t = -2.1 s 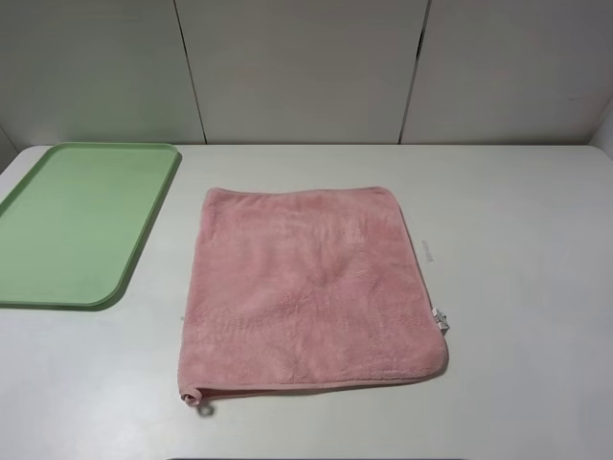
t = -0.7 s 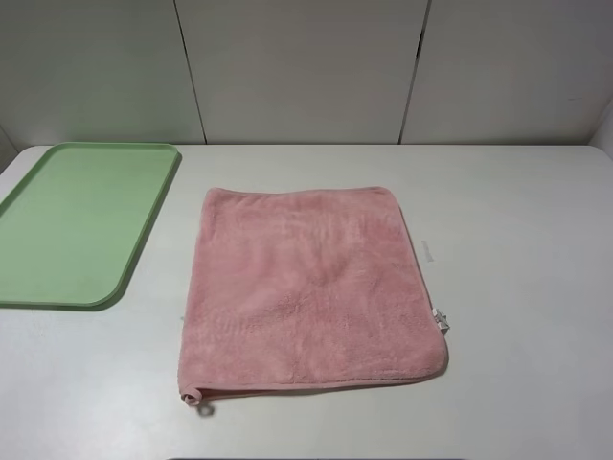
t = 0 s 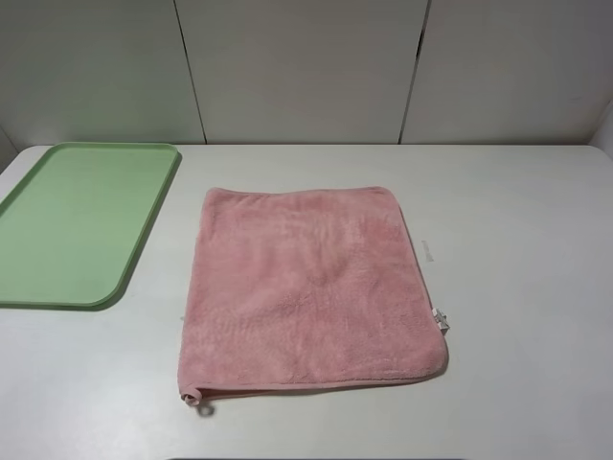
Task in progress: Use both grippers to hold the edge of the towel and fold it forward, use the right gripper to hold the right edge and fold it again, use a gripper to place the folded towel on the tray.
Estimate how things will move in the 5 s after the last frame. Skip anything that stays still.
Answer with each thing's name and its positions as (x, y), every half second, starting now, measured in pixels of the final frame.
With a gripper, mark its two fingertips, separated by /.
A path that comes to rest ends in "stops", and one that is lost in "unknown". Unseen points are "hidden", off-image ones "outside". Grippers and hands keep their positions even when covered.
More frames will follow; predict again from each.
left gripper: outside outside (50, 286)/(0, 206) (104, 346)/(78, 251) (125, 384)/(116, 287) (148, 393)/(145, 300) (150, 409)/(152, 317) (156, 410)/(161, 323) (172, 403)/(177, 322) (188, 412)/(194, 335) (196, 415)/(202, 340)
right gripper: outside outside (509, 283)/(573, 217) (445, 323)/(475, 234) (413, 361)/(425, 272) (405, 378)/(416, 297) (403, 394)/(412, 318) (407, 409)/(413, 335) stops

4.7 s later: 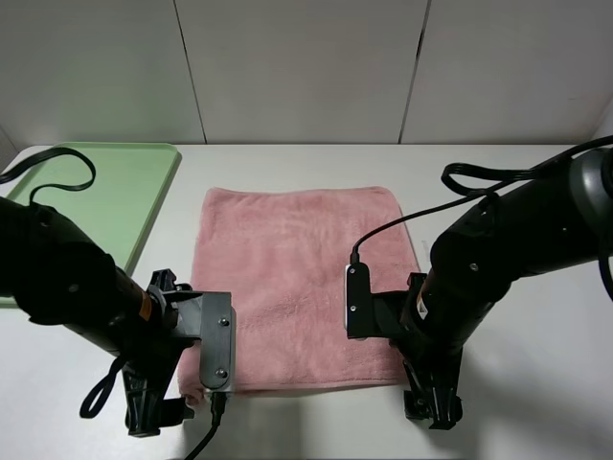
pink towel: (308, 291) (308, 291) (306, 291) (304, 292) (304, 292) (305, 292) (309, 293) (313, 299) (315, 308) (314, 303) (310, 299)
left gripper: (193, 414)/(199, 337) (197, 416)/(203, 341) (203, 393)/(205, 358) (204, 373)/(205, 361) (204, 369)/(205, 361) (202, 368)/(203, 361) (194, 365)/(195, 357) (174, 368)/(176, 359) (157, 374)/(159, 365) (150, 349)/(151, 341) (159, 319)/(161, 311)
right gripper: (406, 409)/(412, 335) (405, 408)/(410, 335) (397, 385)/(400, 351) (390, 366)/(392, 354) (388, 363)/(390, 354) (390, 365)/(392, 356) (408, 373)/(410, 363) (425, 373)/(427, 363) (439, 375)/(442, 365) (438, 361)/(441, 351) (420, 330)/(422, 321)

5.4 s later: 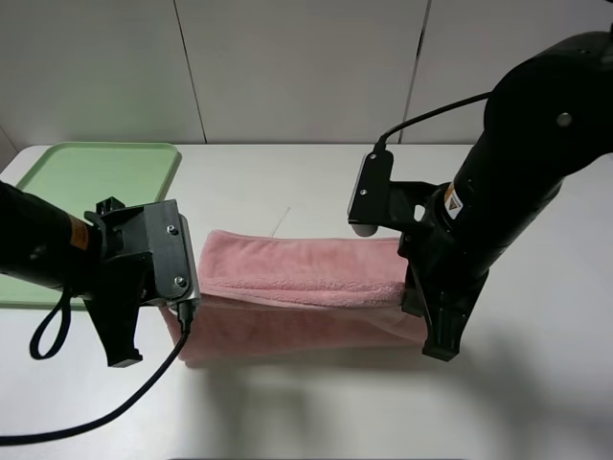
pink towel: (306, 298) (312, 288) (312, 281) stops
left gripper: (170, 300)/(171, 292) (194, 258)/(194, 251) (201, 243)/(201, 236) (203, 242)/(200, 226) (209, 251)/(195, 205) (199, 228)/(175, 181) (169, 190)/(125, 139) (95, 168)/(19, 110) outside outside outside
right gripper: (403, 306)/(405, 297) (402, 269)/(404, 260) (399, 252)/(401, 244) (390, 248)/(396, 233) (379, 256)/(399, 216) (388, 252)/(412, 209) (409, 246)/(442, 196) (445, 235)/(500, 178) (506, 254)/(582, 201) (537, 267)/(604, 214) (550, 272)/(611, 220)

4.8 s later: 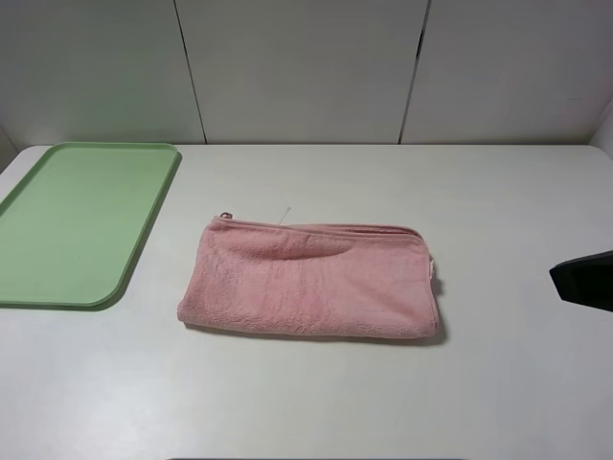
pink towel: (310, 281) (310, 281) (310, 281) (310, 281) (310, 281) (310, 281) (310, 281) (311, 281) (320, 278) (345, 276) (376, 262)
right gripper: (551, 273)/(611, 220) (549, 270)/(611, 220) (516, 252)/(611, 230) (424, 245)/(513, 238) (408, 249)/(485, 244) (401, 267)/(471, 263) (396, 287)/(460, 282) (394, 288)/(454, 284) (409, 279)/(419, 277) (434, 268)/(442, 266) (456, 230)/(464, 227)

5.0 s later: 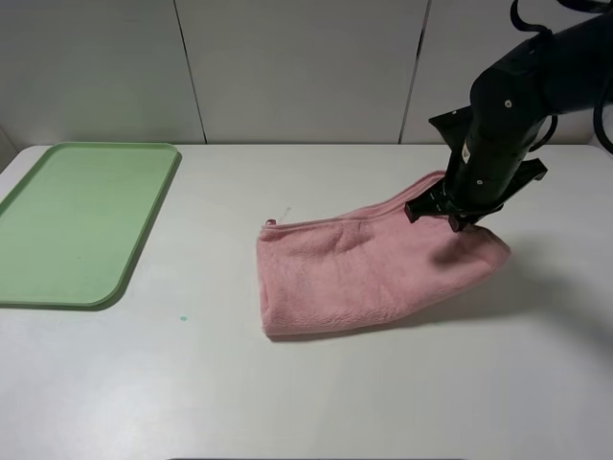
pink towel: (376, 262) (441, 235) (457, 231) (436, 239) (421, 245) (405, 253) (399, 254) (395, 254) stops
right gripper: (456, 230)/(464, 227) (512, 195)/(520, 191) (524, 189)/(532, 185) (472, 200)/(480, 196) (441, 216)/(448, 212) (408, 225)/(416, 221) (391, 229)/(417, 222) (378, 233)/(427, 221) (366, 237)/(437, 221) (399, 237)/(477, 209) (459, 261)/(547, 234)

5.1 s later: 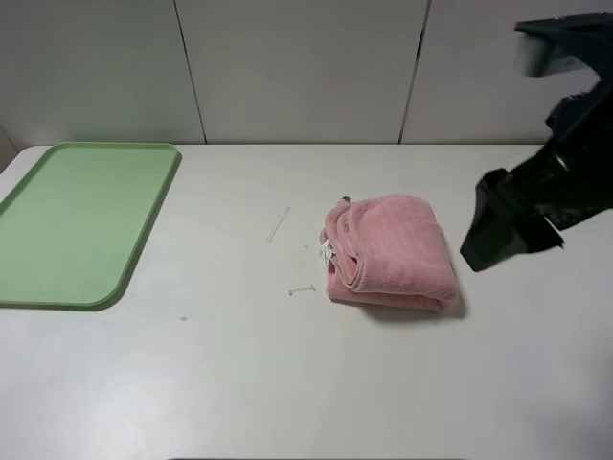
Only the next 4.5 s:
right gripper: (470, 267)/(560, 243) (584, 324)/(611, 309) outside outside outside outside outside outside outside outside

